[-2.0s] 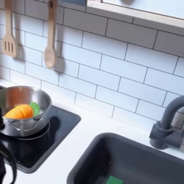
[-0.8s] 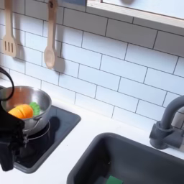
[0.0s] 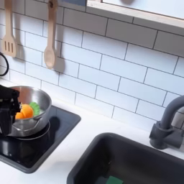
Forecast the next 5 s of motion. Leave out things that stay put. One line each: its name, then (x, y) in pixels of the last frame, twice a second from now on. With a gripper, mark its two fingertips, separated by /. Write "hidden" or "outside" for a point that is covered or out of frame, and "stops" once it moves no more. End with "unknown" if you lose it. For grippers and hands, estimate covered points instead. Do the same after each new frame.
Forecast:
toy carrot: (22, 112) (22, 112) (22, 112) (22, 112) (22, 112) (22, 112) (22, 112) (22, 113) (26, 113) (28, 114) (29, 114)
gripper: outside/(7, 128) outside/(4, 114) outside/(6, 102) outside/(1, 101) outside outside/(8, 108) outside/(11, 109) outside/(11, 109) outside/(9, 108) outside/(1, 115) outside

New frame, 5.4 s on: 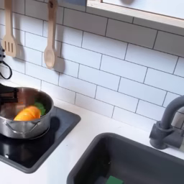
steel pot: (24, 113) (20, 108) (16, 105) (13, 105) stops
toy carrot: (29, 114) (27, 109) (18, 106) (15, 105) (14, 105) (13, 104) (12, 104) (11, 104) (11, 104) (11, 104) (15, 104)
gripper: outside outside outside outside outside outside outside/(3, 93) outside/(12, 92) outside/(21, 91) (6, 97)/(30, 93) (10, 103)/(33, 100)

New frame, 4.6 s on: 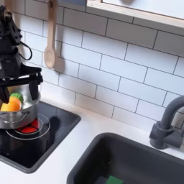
steel pot: (12, 105) (12, 105) (15, 107) (22, 111) (31, 115) (36, 117) (39, 118) (44, 121) stops
toy carrot: (11, 104) (16, 105) (22, 107) (26, 111) (35, 117) (40, 119) (43, 120) (50, 123) (48, 122) (47, 121) (49, 121)
gripper: (8, 97)/(31, 94) (10, 105)/(33, 102) (6, 107)/(28, 104) (14, 119)/(36, 115) (28, 127)/(51, 124) (30, 129)/(53, 126) (36, 130)/(59, 127) (41, 132)/(64, 129) (36, 124)/(60, 121) (31, 110)/(55, 107) (32, 98)/(58, 94)

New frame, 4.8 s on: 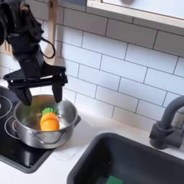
gripper: (31, 101)/(56, 97) (29, 98)/(56, 94) (6, 100)/(33, 97) outside/(17, 115) outside/(13, 140) outside outside stops

